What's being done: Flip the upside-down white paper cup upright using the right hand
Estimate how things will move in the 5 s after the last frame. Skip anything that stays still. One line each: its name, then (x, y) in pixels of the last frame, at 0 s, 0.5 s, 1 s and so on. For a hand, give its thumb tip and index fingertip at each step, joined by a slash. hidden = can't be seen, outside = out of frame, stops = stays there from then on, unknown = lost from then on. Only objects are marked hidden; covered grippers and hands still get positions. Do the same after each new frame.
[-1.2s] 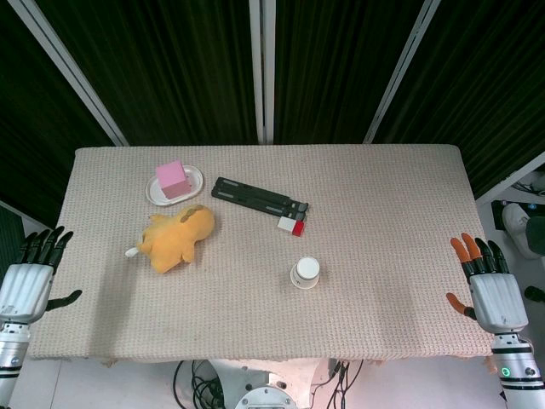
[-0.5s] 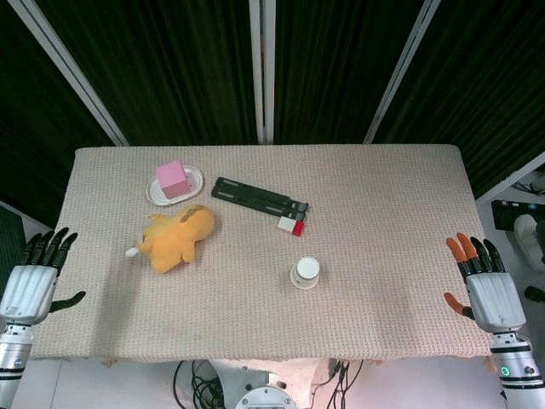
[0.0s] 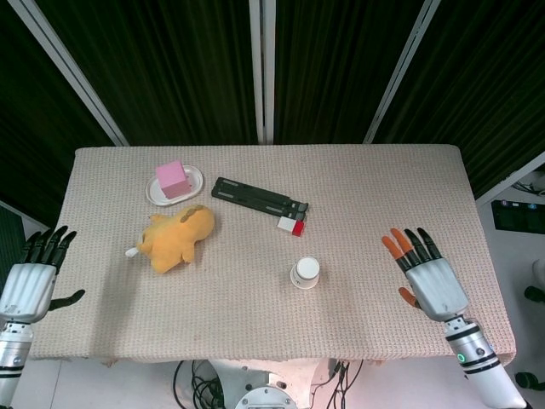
white paper cup: (306, 273) (306, 273) (306, 273) (306, 273) (307, 271) (316, 266) (338, 264) (349, 265) (347, 261) stops
left robot hand: (83, 291)/(75, 232) (79, 290)/(69, 231) (76, 290)/(64, 230) stops
right robot hand: (400, 289)/(383, 238) (340, 290)/(306, 248) (318, 288)/(282, 253) (314, 283)/(287, 259) (315, 279)/(298, 259) (325, 275)/(317, 250) (347, 272)/(344, 245) (355, 282)/(351, 232) (364, 280)/(343, 231) (347, 276)/(322, 232) (341, 274)/(323, 242)

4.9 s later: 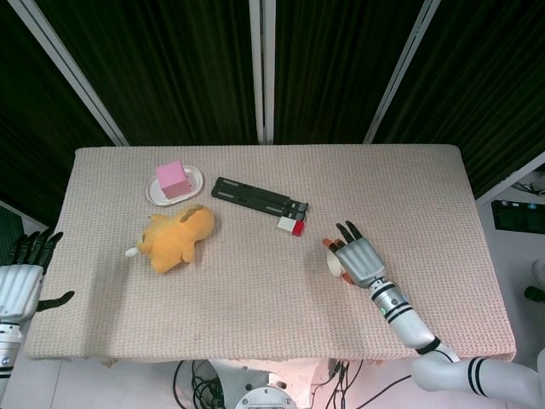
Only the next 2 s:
white paper cup: (347, 261) (328, 258) (325, 257) (332, 261) (337, 262)
right robot hand: (343, 274)/(324, 242) (326, 272)/(316, 238) (324, 271)/(321, 236) (328, 277)/(327, 236) (330, 282)/(333, 230)

